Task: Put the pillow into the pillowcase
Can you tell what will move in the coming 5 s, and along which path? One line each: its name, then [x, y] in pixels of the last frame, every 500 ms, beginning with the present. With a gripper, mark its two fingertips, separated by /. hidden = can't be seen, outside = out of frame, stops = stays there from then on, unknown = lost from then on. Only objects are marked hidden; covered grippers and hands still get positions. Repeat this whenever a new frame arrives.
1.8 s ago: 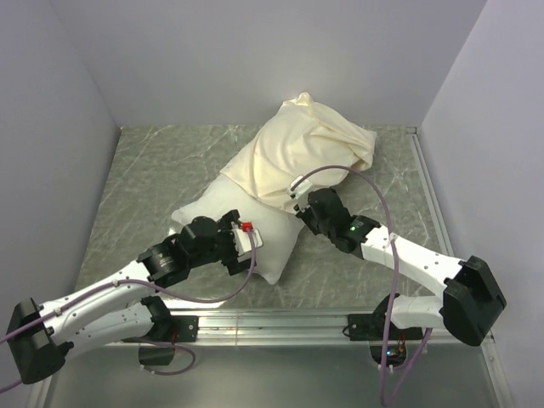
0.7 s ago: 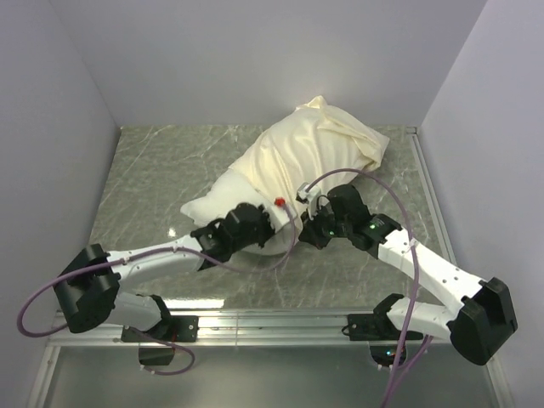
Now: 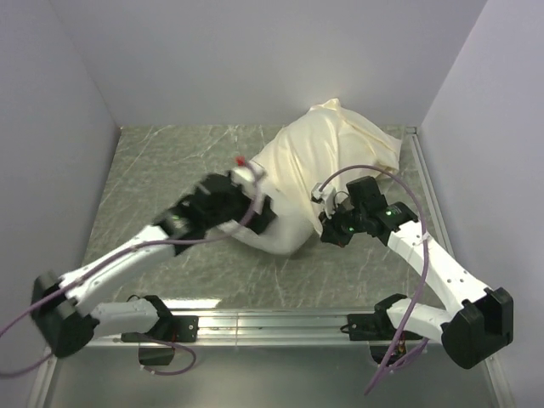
white pillow: [304, 181] [312, 194] [324, 202] [323, 203] [323, 203] [323, 203] [322, 204] [312, 186] [300, 178] [294, 181] [291, 185]
cream pillowcase: [327, 157] [325, 161] [327, 158] [327, 158] [326, 158] [326, 158] [326, 158] [315, 151] [298, 147] [286, 149] [284, 152]
robot's left gripper: [253, 197]/[276, 214] [210, 202]/[228, 208] [249, 221]/[264, 237] [218, 206]/[236, 222] [250, 201]/[261, 217] [260, 193]/[269, 208] [268, 201]/[268, 201] [258, 206]/[258, 206] [248, 217]/[248, 217] [234, 209]/[234, 209] [234, 215]/[234, 215]
robot's right gripper: [321, 239]/[321, 239] [319, 198]/[332, 177] [308, 216]/[319, 194] [305, 256]/[308, 230] [306, 263]/[306, 237] [308, 265]/[309, 235] [301, 267]/[300, 235] [299, 225]/[299, 225] [296, 206]/[297, 205] [333, 201]/[349, 183] [311, 231]/[319, 213]

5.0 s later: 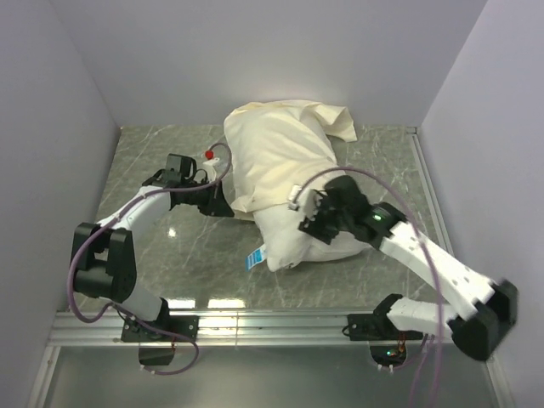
white pillow: [291, 185] [288, 189] [285, 193] [283, 194] [282, 196] [282, 197] [281, 180] [280, 173] [281, 173] [282, 182] [283, 199]
cream pillowcase: [284, 152] [281, 152] [278, 151] [279, 152] [280, 153] [280, 155] [281, 149] [280, 148] [280, 151] [279, 157] [275, 166]
robot's left gripper: [234, 215]/[234, 215] [241, 213]/[241, 213] [238, 209]/[238, 209] [225, 201]/[225, 201] [236, 221]/[236, 221] [240, 210]/[240, 210] [237, 217]/[237, 217] [229, 220]/[229, 220] [228, 223]/[228, 223] stops
robot's right gripper: [311, 231]/[318, 213] [268, 202]/[281, 185] [277, 215]/[289, 185] [356, 222]/[368, 209] [341, 225]/[354, 198] [278, 258]/[272, 229] [257, 226]/[257, 226] [253, 182]/[253, 182] [262, 181]/[263, 177] [251, 192]/[263, 168] [282, 195]/[298, 165]

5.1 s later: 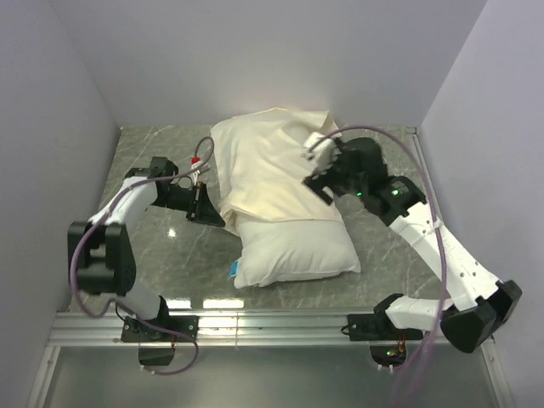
white pillow: [283, 203] [269, 204] [255, 206] [254, 200] [253, 195] [252, 189] [265, 138] [266, 149] [268, 143] [267, 162] [271, 131]
cream pillowcase: [275, 168] [270, 168] [265, 168] [265, 163] [264, 157] [264, 151] [270, 177] [262, 209] [274, 181] [274, 202] [275, 164]
robot's left gripper: [225, 223]/[225, 223] [195, 204]/[195, 204] [194, 204]/[194, 204] [195, 209]/[195, 209] [196, 212]/[196, 212] [193, 185]/[193, 185] [171, 115]/[171, 115] [172, 117]/[172, 117] [170, 100]/[170, 100] [188, 134]/[188, 134] [171, 124]/[171, 124]
robot's right gripper: [315, 187]/[332, 163] [351, 244]/[362, 224] [314, 248]/[321, 232] [300, 240]/[309, 225] [303, 224]/[303, 224] [309, 187]/[309, 187] [351, 125]/[351, 125] [357, 131]/[357, 131] [367, 113]/[367, 113] [353, 137]/[353, 137] [378, 135]/[378, 135]

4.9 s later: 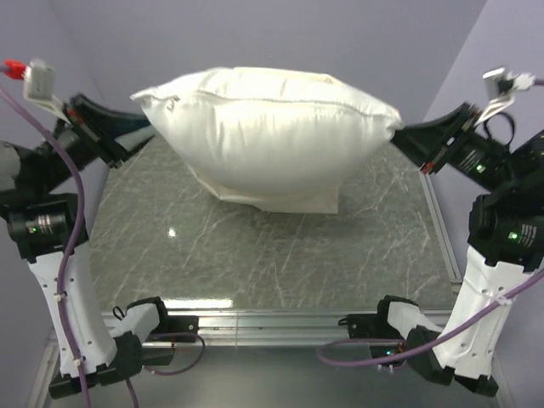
white pillow: [269, 134] [286, 111] [291, 162] [295, 187] [297, 170] [333, 171] hidden hidden hidden hidden hidden
cream pillowcase: [272, 165] [292, 155] [294, 182] [296, 176] [300, 152] [338, 149] [312, 167] [284, 188] [289, 196] [293, 200] [302, 187]
robot's left gripper: [163, 114]/[163, 114] [158, 64]/[158, 64] [166, 81]/[166, 81] [147, 62]/[147, 62] [147, 63]/[147, 63] [188, 74]/[188, 74] [174, 113]/[174, 113] [174, 191]/[174, 191] [236, 224]/[246, 232] [166, 210]/[176, 210] [181, 217]/[187, 215]
robot's right gripper: [387, 123]/[387, 123] [413, 76]/[413, 76] [418, 84]/[418, 84] [441, 73]/[441, 73] [460, 58]/[460, 58] [502, 22]/[502, 22] [374, 70]/[374, 70] [356, 77]/[390, 69] [328, 144]/[349, 133] [306, 196]/[316, 183] [320, 161]/[332, 149]

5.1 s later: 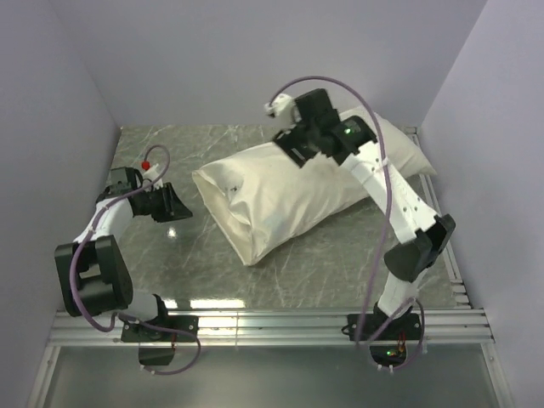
cream pillowcase: [306, 181] [313, 179] [313, 178] [313, 178] [313, 178] [313, 178] [313, 177] [316, 171] [317, 173] [321, 176] [325, 178]
robot's left gripper: [187, 216]/[192, 214] [214, 212]/[219, 205] [222, 203]/[223, 193] [162, 182]/[166, 168] [153, 191]/[157, 178] [163, 208]/[166, 194] [166, 214]/[169, 199] [169, 209]/[175, 200] [220, 203]/[228, 197] [235, 216]/[244, 209] [223, 207]/[232, 220]
robot's right gripper: [293, 157]/[307, 140] [235, 200]/[243, 178] [243, 212]/[252, 185] [228, 229]/[232, 203] [237, 197]/[237, 197] [227, 209]/[234, 182] [244, 207]/[245, 194] [247, 172]/[247, 172] [248, 184]/[248, 184] [252, 194]/[252, 194] [261, 200]/[261, 200]

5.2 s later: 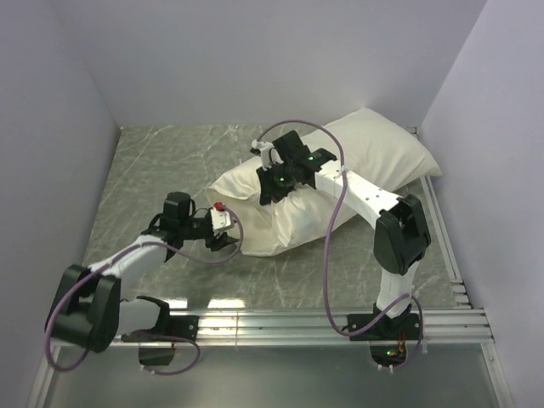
robot's left gripper: [235, 222]/[238, 239] [255, 211]/[249, 226] [264, 209]/[252, 226] [261, 222]/[250, 234] [261, 228]/[260, 230] [250, 229]/[250, 229] [237, 244]/[236, 245] [240, 236]/[234, 247] [252, 216]/[247, 229] [260, 231]/[258, 236] [238, 220]/[238, 220]
robot's right gripper: [262, 202]/[262, 202] [264, 206]/[264, 206] [268, 206]/[268, 206] [267, 207]/[267, 207] [265, 206]/[265, 206] [266, 206]/[266, 206] [263, 212]/[263, 212] [263, 213]/[263, 213] [264, 214]/[264, 214] [264, 213]/[264, 213] [268, 217]/[268, 217]

